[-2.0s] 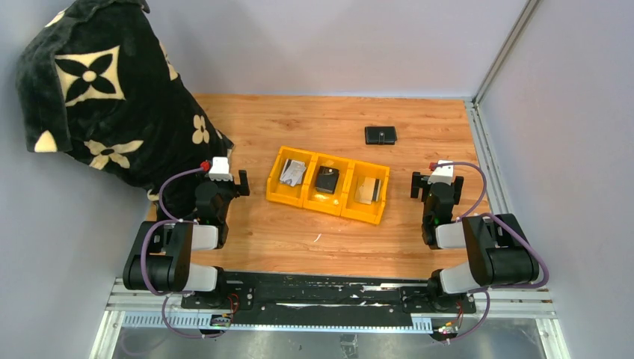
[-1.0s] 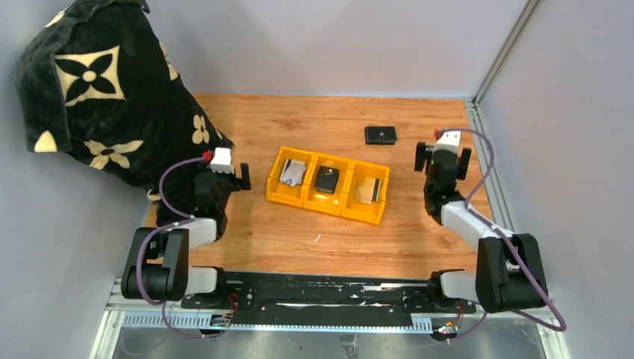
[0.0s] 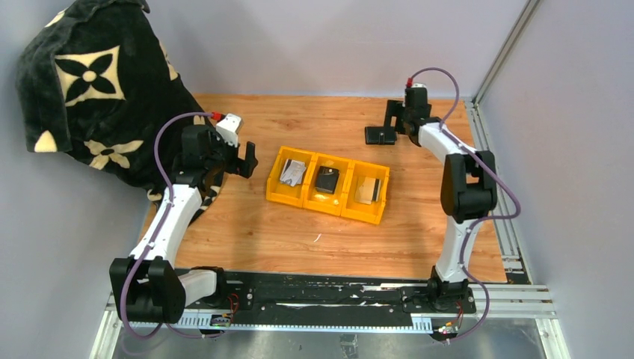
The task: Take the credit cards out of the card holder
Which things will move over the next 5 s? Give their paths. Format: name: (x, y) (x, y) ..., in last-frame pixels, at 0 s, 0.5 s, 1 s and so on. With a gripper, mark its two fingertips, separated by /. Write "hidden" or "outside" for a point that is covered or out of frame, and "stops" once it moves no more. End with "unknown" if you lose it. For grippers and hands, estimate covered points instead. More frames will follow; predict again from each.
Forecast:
black card holder: (380, 135) (380, 135) (379, 135) (382, 142) (383, 145) (383, 145) (385, 143) (385, 140) (367, 128) (313, 119) (305, 125)
robot's left gripper: (232, 150)/(257, 161) (236, 155)/(260, 167) (236, 156)/(259, 169) (236, 158)/(259, 171) (236, 159)/(259, 173) (237, 161)/(259, 176) (236, 158)/(259, 174) (236, 158)/(258, 174) (236, 149)/(259, 165) (242, 146)/(265, 166) (245, 144)/(266, 166)
robot's right gripper: (387, 125)/(412, 128) (374, 130)/(398, 131) (369, 128)/(392, 130) (384, 138)/(396, 140) (401, 143)/(410, 146) (383, 136)/(393, 139) (381, 139)/(391, 141) (388, 139)/(388, 139) (380, 100)/(380, 100) (314, 75)/(314, 75) (261, 118)/(261, 118)

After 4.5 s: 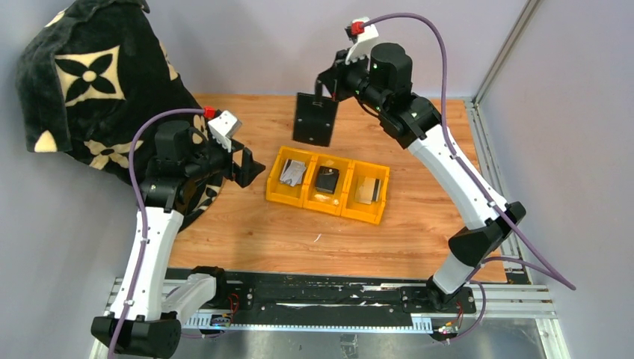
black card holder: (314, 119) (306, 124) (298, 130) (290, 135) (281, 141) (273, 146) (265, 151) (257, 157) (249, 162) (244, 166) (246, 167)
robot's left gripper: (242, 146)/(265, 166) (244, 143)/(265, 166) (254, 166)/(267, 194) (249, 164)/(260, 181) (258, 186)/(258, 186) (237, 153)/(237, 153) (233, 154)/(233, 154) (235, 156)/(235, 156) (235, 158)/(235, 158) (232, 155)/(256, 188) (247, 178)/(262, 216)
robot's right gripper: (320, 74)/(320, 74) (264, 113)/(264, 113) (249, 133)/(249, 133) (240, 150)/(240, 150) (255, 165)/(266, 140) (265, 144)/(290, 137) (237, 146)/(257, 147) (231, 145)/(248, 148) (235, 148)/(235, 148) (248, 145)/(248, 145) (267, 176)/(267, 176)

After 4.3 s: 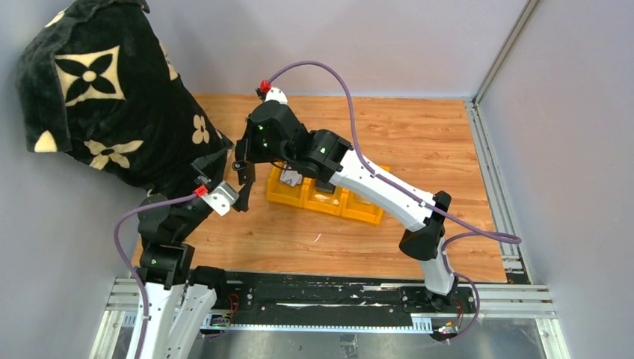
black card holder: (244, 166) (246, 167) (247, 167) (249, 168) (251, 169) (253, 170) (255, 171) (257, 172) (258, 173) stops
robot's left gripper: (227, 147)/(254, 175) (240, 173)/(258, 211) (253, 183)/(265, 223) (257, 192)/(264, 220) (265, 211)/(265, 212) (263, 204)/(263, 204) (265, 190)/(265, 194) (265, 189)/(266, 199) (264, 187)/(264, 188) (261, 163)/(261, 163) (260, 163)/(260, 163)
robot's right gripper: (238, 148)/(238, 148) (265, 162)/(265, 162) (260, 197)/(260, 197) (261, 213)/(261, 213) (258, 218)/(256, 206) (294, 219)/(291, 194) (272, 195)/(272, 195) (269, 207)/(269, 207) (274, 225)/(270, 210) (292, 238)/(287, 220) (283, 210)/(284, 205)

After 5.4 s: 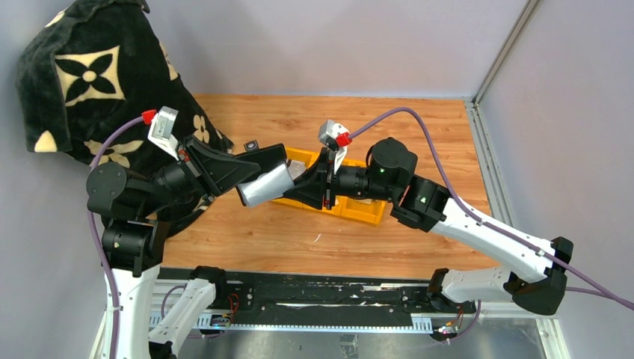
robot's left gripper: (259, 163)/(259, 163) (261, 169)/(261, 169) (262, 175)/(262, 175) (263, 178)/(263, 178) (263, 181)/(263, 181) (253, 171)/(259, 195) (254, 175)/(257, 183) (259, 186)/(259, 186) (262, 198)/(263, 202) (257, 190)/(267, 218) (258, 191)/(260, 214)
robot's right gripper: (283, 192)/(285, 186) (272, 183)/(276, 170) (267, 185)/(270, 169) (270, 185)/(278, 158) (267, 185)/(267, 185) (286, 167)/(286, 167) (274, 180)/(274, 180) (269, 194)/(268, 186) (263, 207)/(263, 207) (277, 186)/(277, 186) (269, 168)/(269, 168)

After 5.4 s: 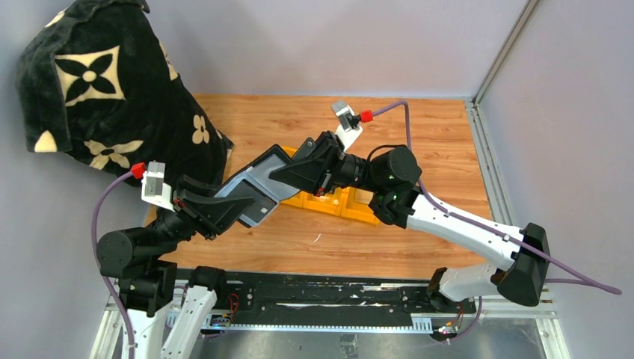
black card holder: (258, 185) (261, 188) (264, 190) (267, 193) (269, 195) (268, 185) (265, 180) (269, 184) (264, 186) (258, 189) (261, 193)
black credit card: (252, 200) (253, 200) (254, 199) (255, 198) (257, 197) (253, 188) (254, 183) (259, 188) (256, 193) (254, 197) (259, 201)
robot's left gripper: (252, 189)/(253, 194) (256, 184)/(258, 187) (257, 194)/(259, 197) (258, 195)/(264, 212) (260, 199)/(262, 206) (255, 193)/(257, 195) (254, 188)/(256, 190) (261, 195)/(263, 198) (264, 195)/(266, 201) (266, 208)/(266, 218) (267, 215)/(266, 220)
robot's right gripper: (269, 172)/(269, 172) (262, 184)/(263, 173) (275, 185)/(276, 184) (281, 194)/(281, 194) (283, 194)/(283, 194) (315, 156)/(324, 140) (264, 186)/(269, 177) (268, 194)/(272, 187) (263, 189)/(265, 186) (264, 194)/(264, 194) (275, 200)/(275, 200)

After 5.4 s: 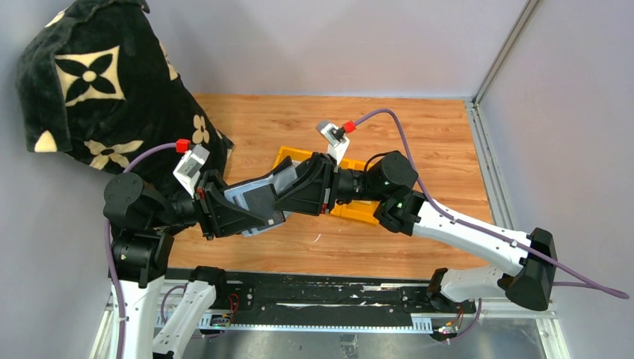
black card holder: (263, 196) (265, 197) (264, 193) (263, 192) (264, 191) (263, 187) (258, 174) (258, 178) (258, 186) (260, 193) (264, 202)
black credit card: (263, 204) (270, 206) (273, 200) (274, 199) (277, 197) (301, 182) (328, 159) (328, 176) stops
robot's left gripper: (266, 216)/(265, 220) (265, 216)/(265, 221) (266, 210)/(266, 214) (265, 210)/(265, 215) (265, 208)/(265, 212) (265, 206)/(265, 210) (256, 189)/(258, 192) (254, 193)/(257, 196) (254, 201)/(256, 205) (254, 203)/(257, 206) (259, 212)/(261, 216)
robot's right gripper: (273, 203)/(272, 200) (281, 204)/(281, 204) (275, 207)/(274, 203) (283, 201)/(282, 196) (277, 200)/(277, 199) (304, 182)/(304, 182) (328, 157)/(328, 157) (328, 175)/(328, 175) (322, 172)/(323, 173) (324, 159)/(336, 164) (303, 143)/(316, 138)

